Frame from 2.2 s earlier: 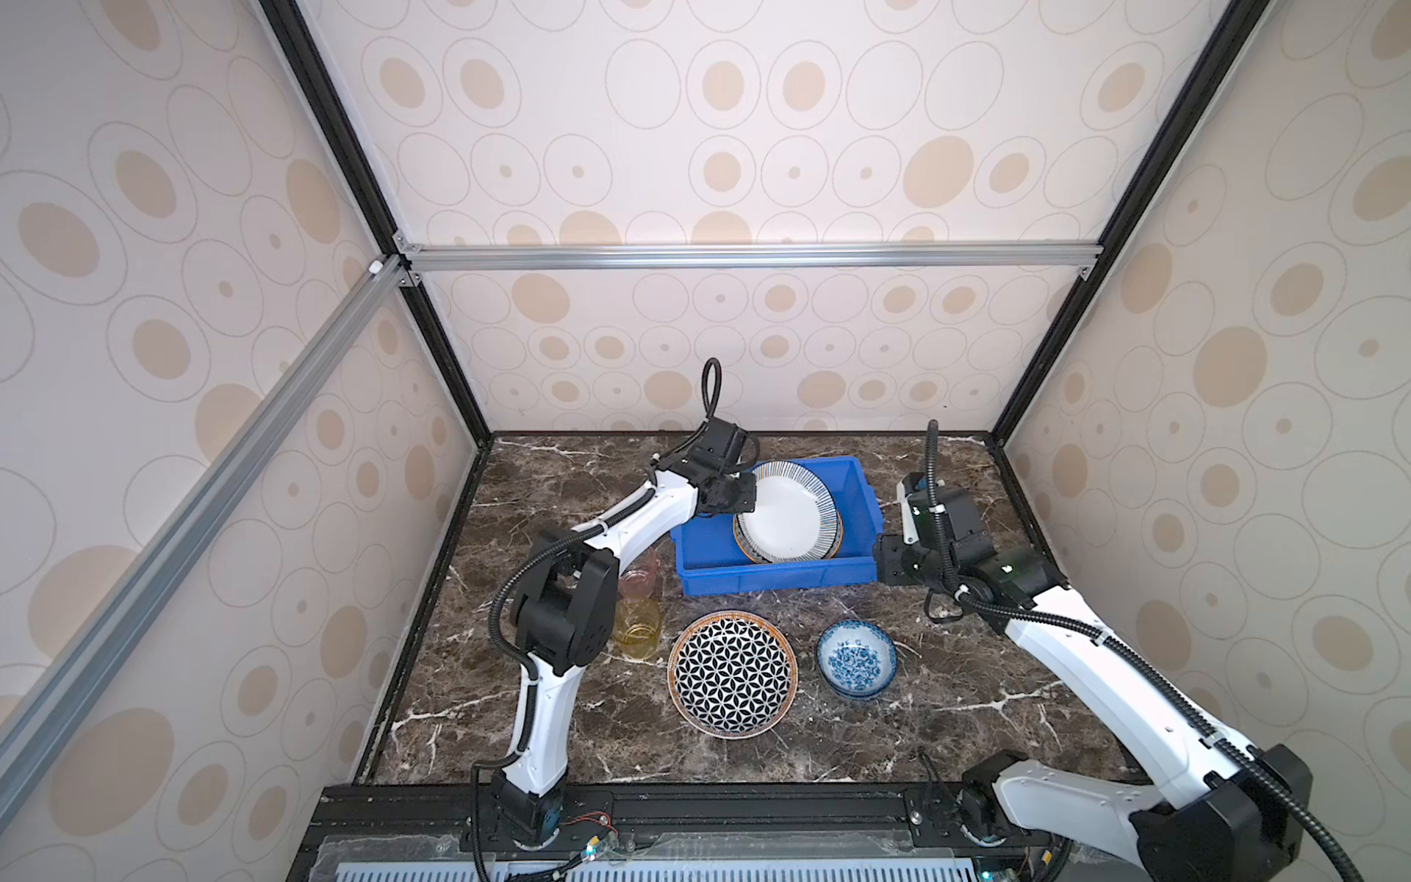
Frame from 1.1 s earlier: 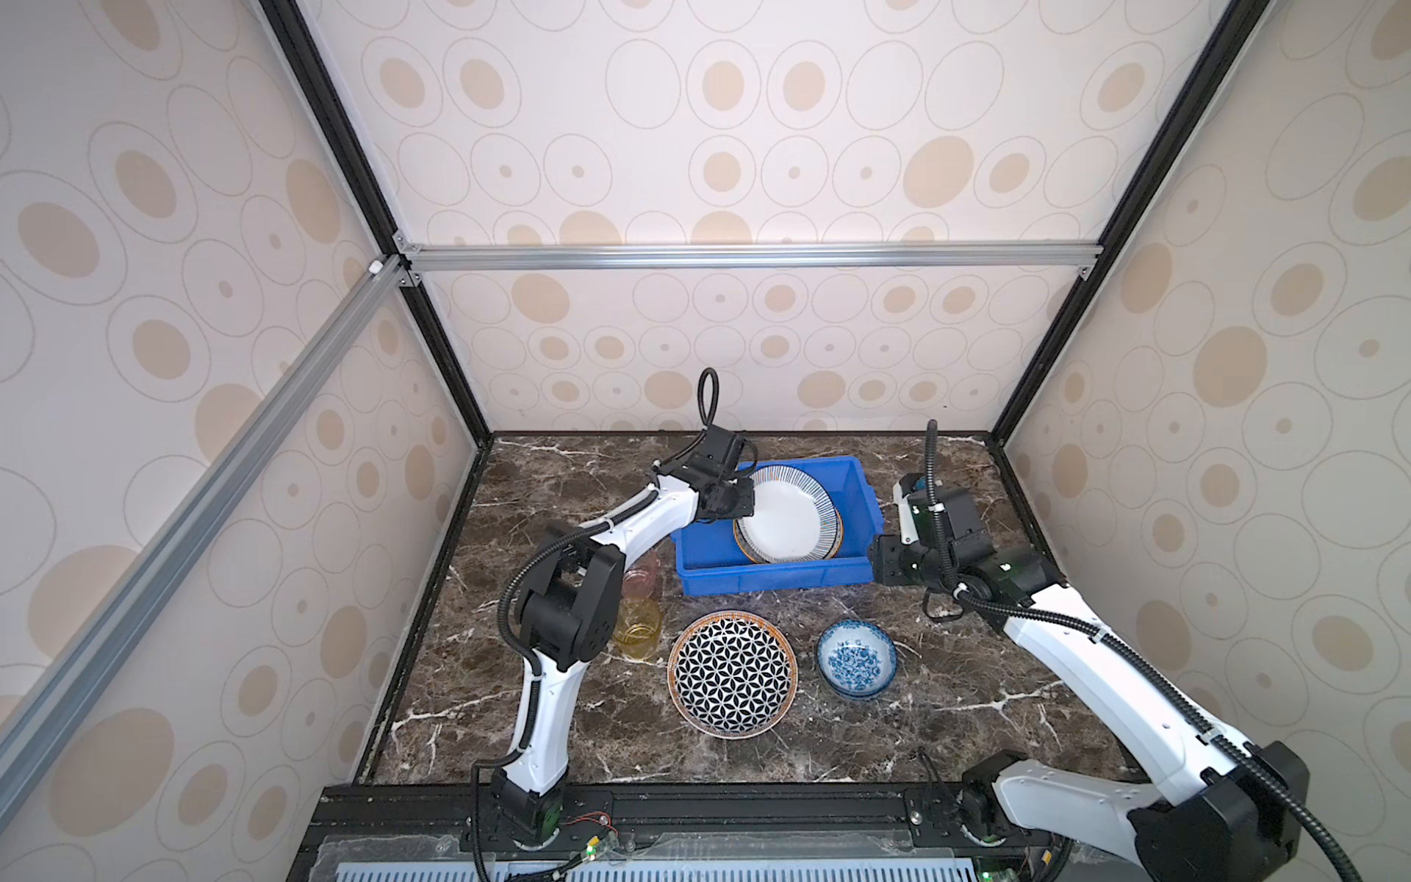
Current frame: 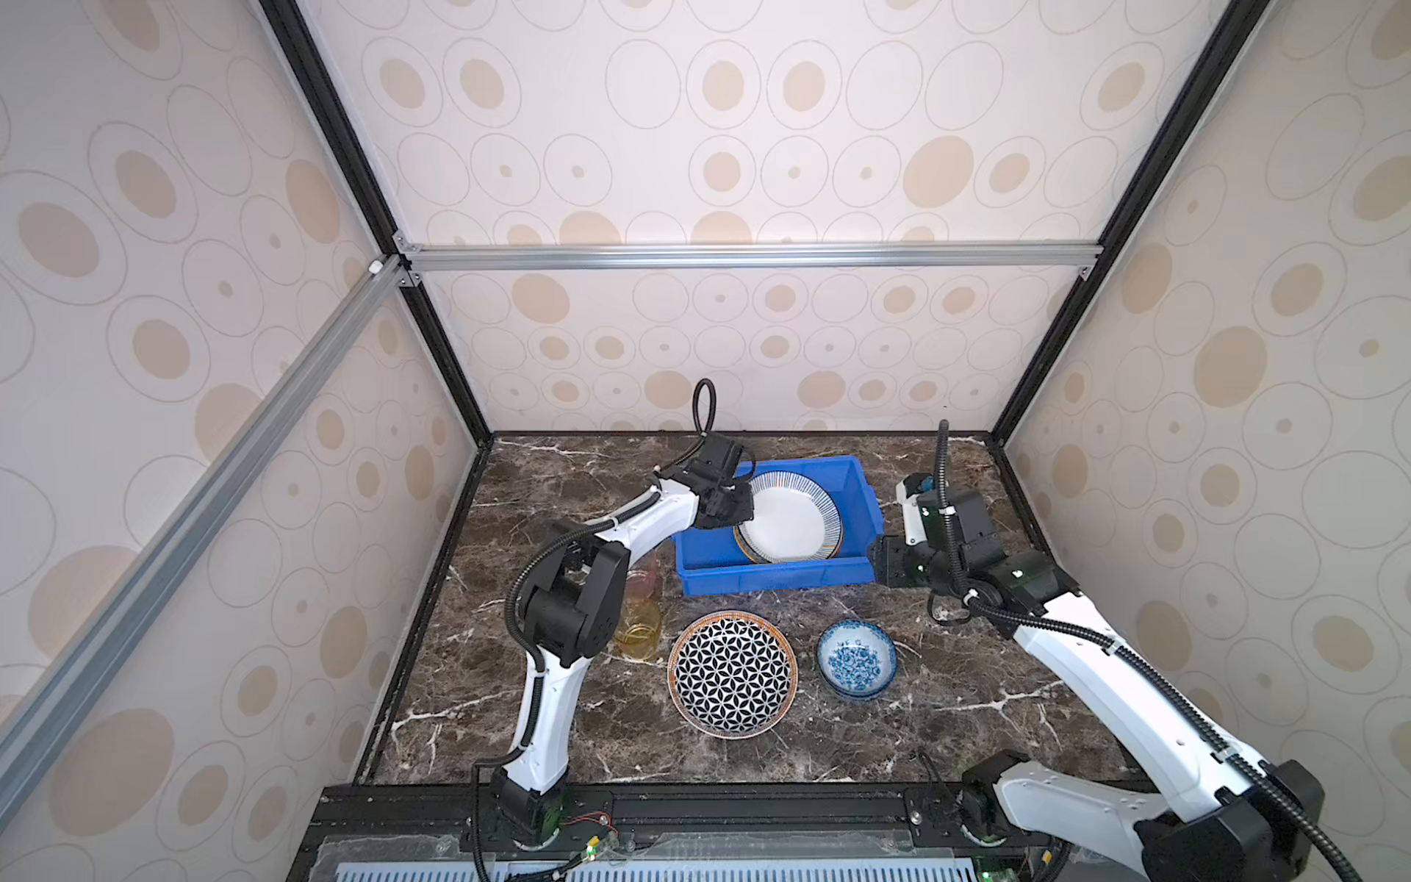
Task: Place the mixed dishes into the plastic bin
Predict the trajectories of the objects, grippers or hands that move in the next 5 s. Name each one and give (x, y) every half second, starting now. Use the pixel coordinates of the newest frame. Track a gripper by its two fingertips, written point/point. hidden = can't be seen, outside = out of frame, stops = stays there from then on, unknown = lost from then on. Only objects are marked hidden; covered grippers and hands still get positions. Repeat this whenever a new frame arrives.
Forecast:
robot's left gripper: (741, 512)/(743, 512) (740, 514)/(742, 514) (740, 517)/(742, 517) (741, 524)/(743, 523) (740, 524)/(744, 524) (736, 529)/(742, 528) stops

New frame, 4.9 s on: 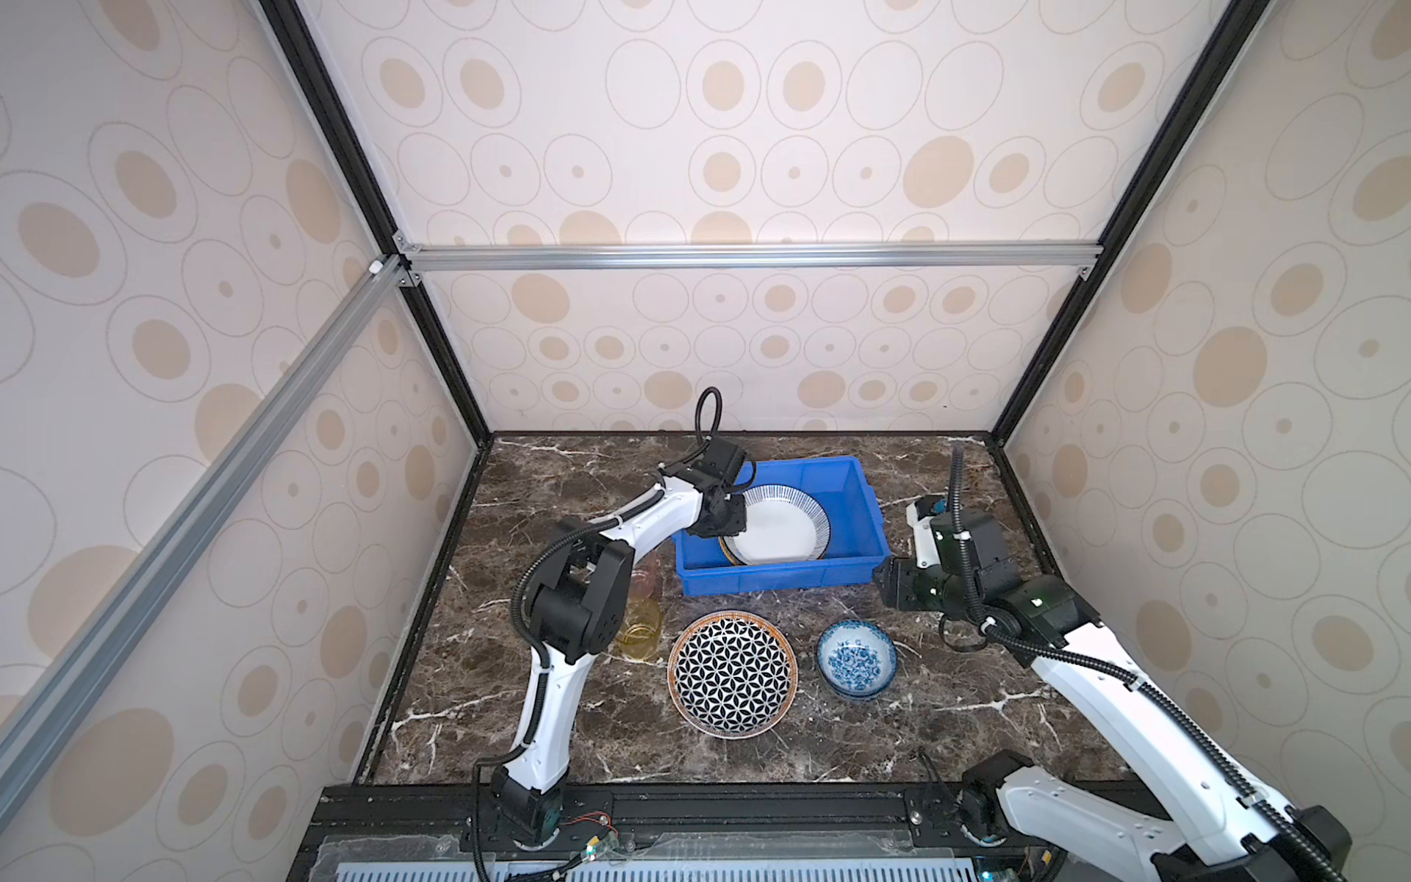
robot's left gripper: (724, 528)/(736, 527) (732, 526)/(744, 525) (730, 521)/(743, 521) (708, 490)/(723, 490) (668, 536)/(685, 537) (646, 571)/(663, 572) (639, 604)/(655, 606) (644, 626)/(659, 627) (646, 643)/(660, 645) stops
robot's right gripper: (875, 573)/(908, 574) (876, 574)/(909, 575) (869, 577)/(902, 577) (852, 583)/(881, 583) (820, 603)/(847, 601) (800, 617)/(827, 612) (788, 623)/(813, 618) (782, 628)/(806, 622) (776, 633)/(799, 627) (774, 638)/(795, 632) (768, 640)/(787, 634)

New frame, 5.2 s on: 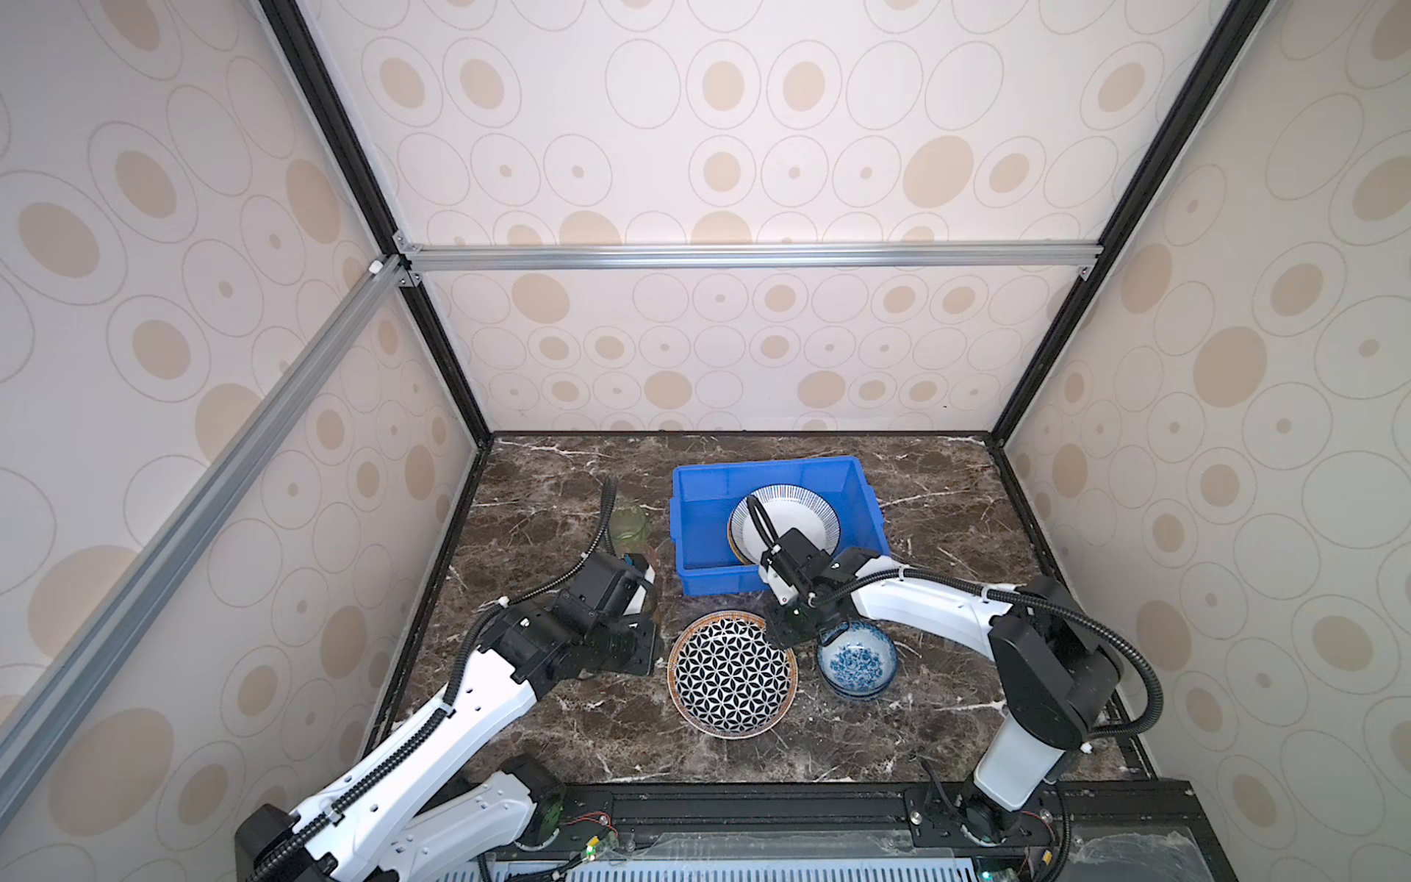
black-and-white geometric plate with orange rim: (732, 675) (732, 675) (730, 673) (727, 670) (726, 669) (732, 665) (743, 661) (758, 657) (758, 649) (761, 637) (774, 607)
robot's left gripper: (649, 648)/(663, 650) (649, 646)/(662, 648) (648, 645)/(662, 647) (649, 643)/(663, 645) (650, 638)/(664, 640) (652, 635)/(666, 636) (652, 634)/(666, 635) (653, 621)/(666, 622) (652, 619)/(665, 619) (655, 608)/(668, 609) (669, 586)/(681, 587)
robot's right gripper: (767, 640)/(785, 634) (769, 644)/(783, 639) (773, 645)/(781, 641) (774, 645)/(779, 643) (775, 642)/(779, 640) (780, 635)/(783, 633) (791, 628)/(793, 627) (805, 623)/(807, 622) (805, 618)/(808, 617) (811, 605)/(814, 604) (832, 583)/(834, 583)

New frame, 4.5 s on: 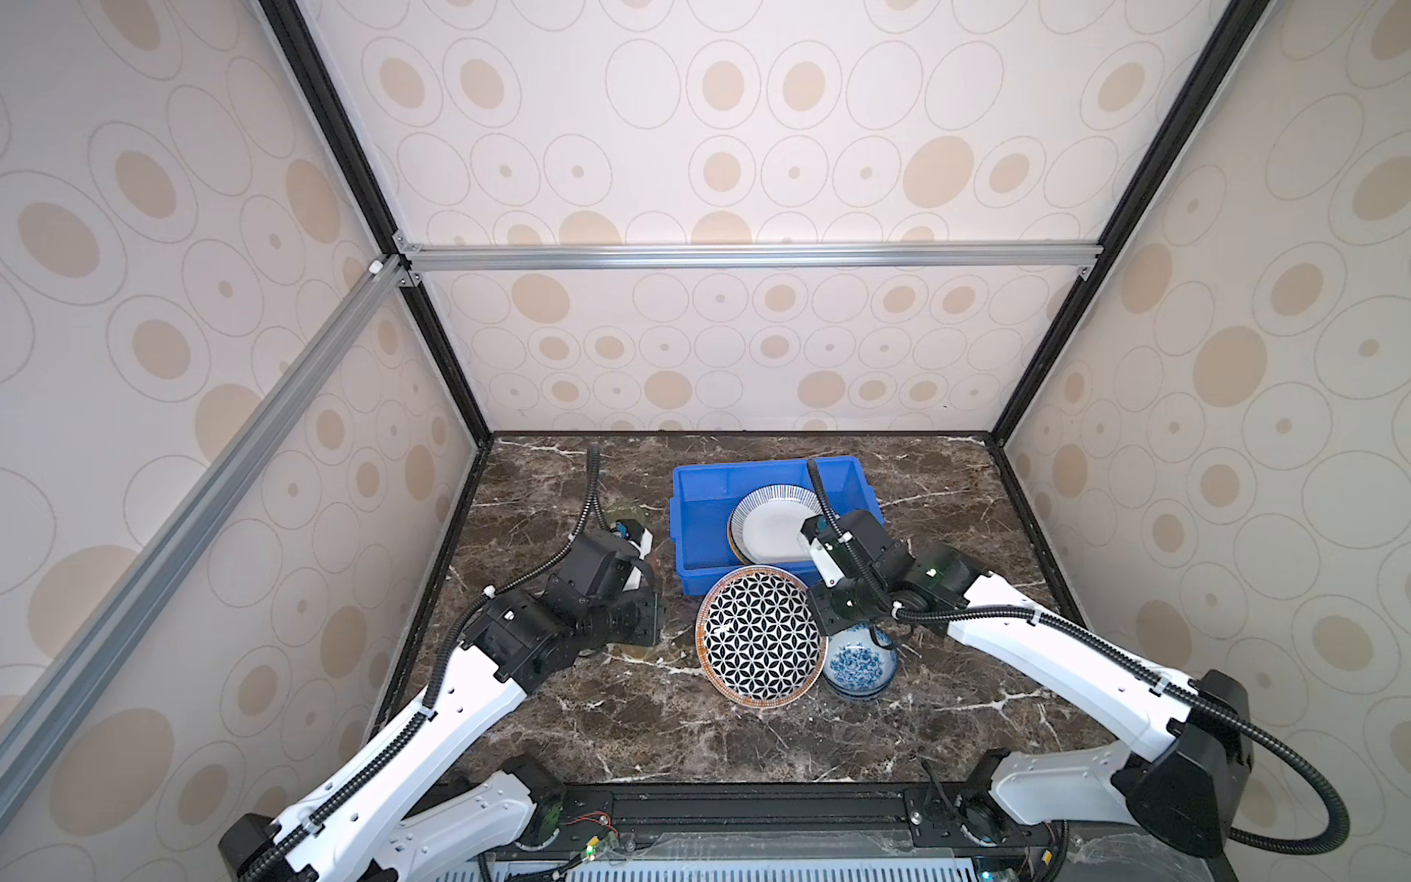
black-and-white geometric plate with orange rim: (761, 637) (774, 607) (787, 575) (797, 544) (802, 526) (804, 519) (800, 512) (793, 507) (788, 509) stops
robot's left gripper: (655, 608)/(668, 609) (668, 586)/(681, 587) (679, 573)/(692, 574) (689, 565)/(702, 566) (698, 554)/(710, 556) (704, 548)/(716, 550) (710, 546)/(722, 548) stops
robot's right gripper: (811, 605)/(814, 604) (832, 583)/(834, 583) (847, 562)/(849, 562) (855, 540)/(857, 540) (859, 525)/(861, 526) (857, 523)/(859, 524) (854, 513)/(856, 514) (845, 510)/(847, 511) (839, 512)/(841, 514) stops

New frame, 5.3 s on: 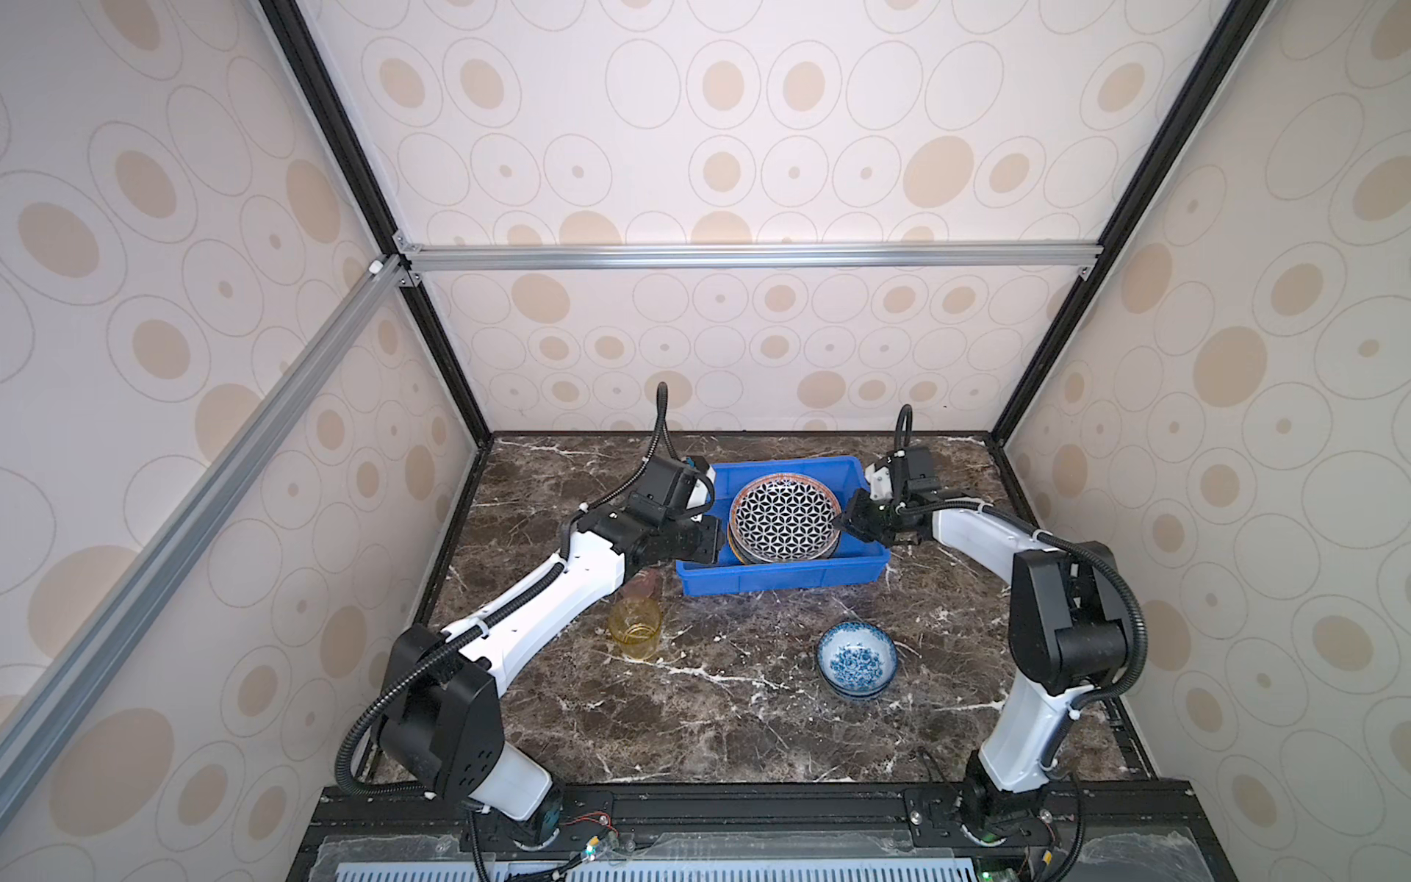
robot's left gripper: (712, 538)/(723, 539) (713, 538)/(723, 540) (713, 539)/(724, 540) (714, 539)/(725, 540) (714, 540)/(725, 541) (712, 544)/(723, 545) (703, 549)/(716, 550) (698, 555)/(710, 556) (707, 561)/(721, 562) (720, 572)/(735, 574) (718, 567)/(733, 570)
robot's right gripper: (832, 522)/(834, 523) (832, 526)/(834, 527) (834, 528)/(836, 529) (832, 526)/(837, 529) (832, 523)/(837, 526) (834, 521)/(840, 525) (842, 513)/(848, 517) (853, 515)/(859, 518) (865, 527)/(873, 530) (880, 543)/(888, 546) (893, 569)/(903, 572)

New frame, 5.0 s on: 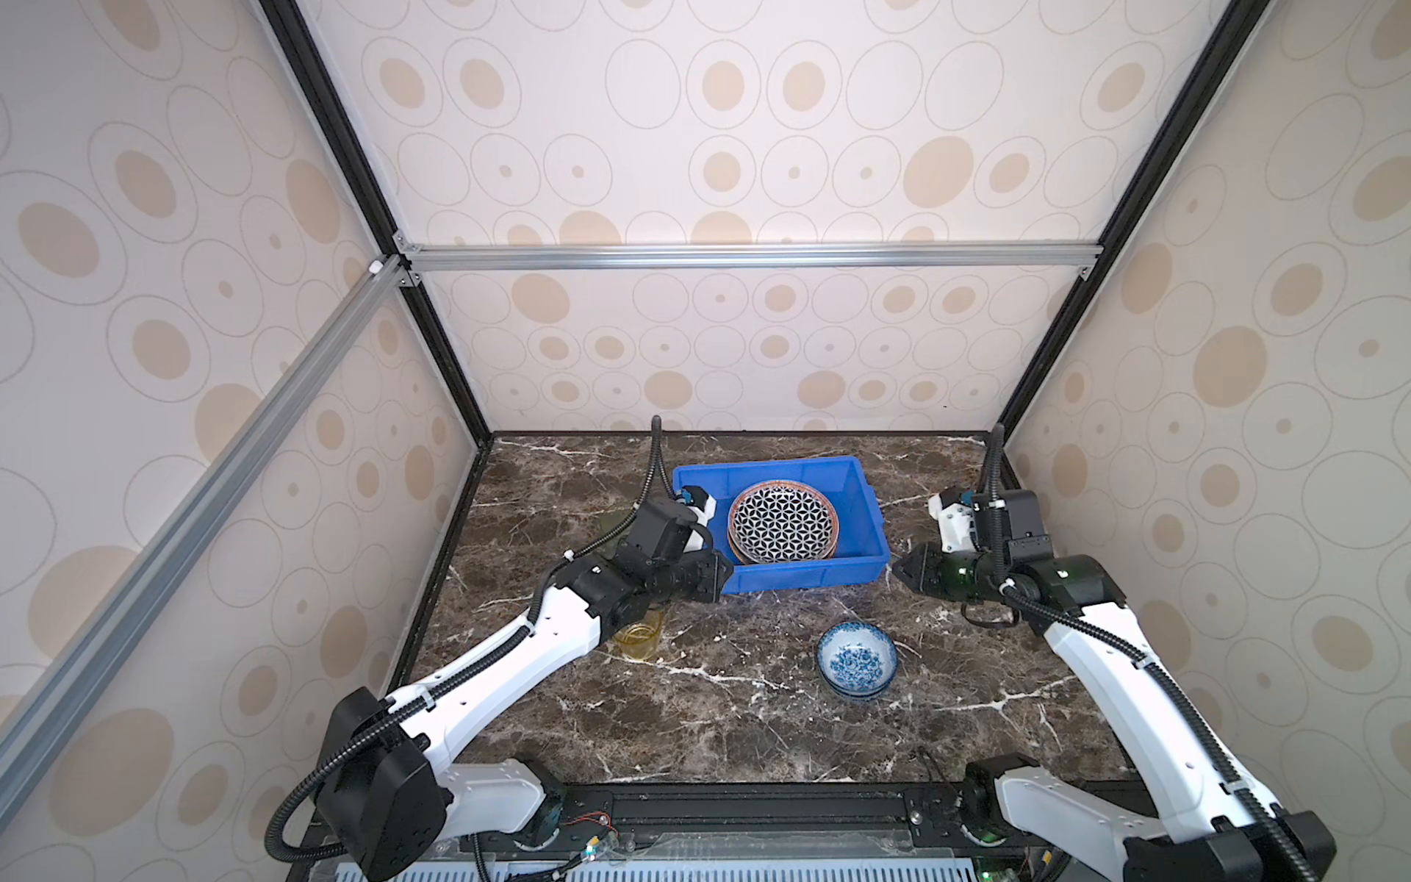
robot's left gripper: (718, 567)/(733, 570) (724, 571)/(739, 573) (732, 580)/(746, 583) (736, 584)/(750, 587) (744, 592)/(759, 595) (753, 596)/(768, 600) (758, 599)/(773, 603) (764, 604)/(778, 608) (781, 614)/(796, 618) (805, 626)/(820, 632) (817, 636)/(831, 642)
robot's right gripper: (893, 569)/(903, 572) (909, 598)/(920, 600) (917, 618)/(928, 620) (920, 625)/(931, 628) (913, 640)/(923, 643) (899, 653)/(908, 655) (895, 651)/(904, 653) stops

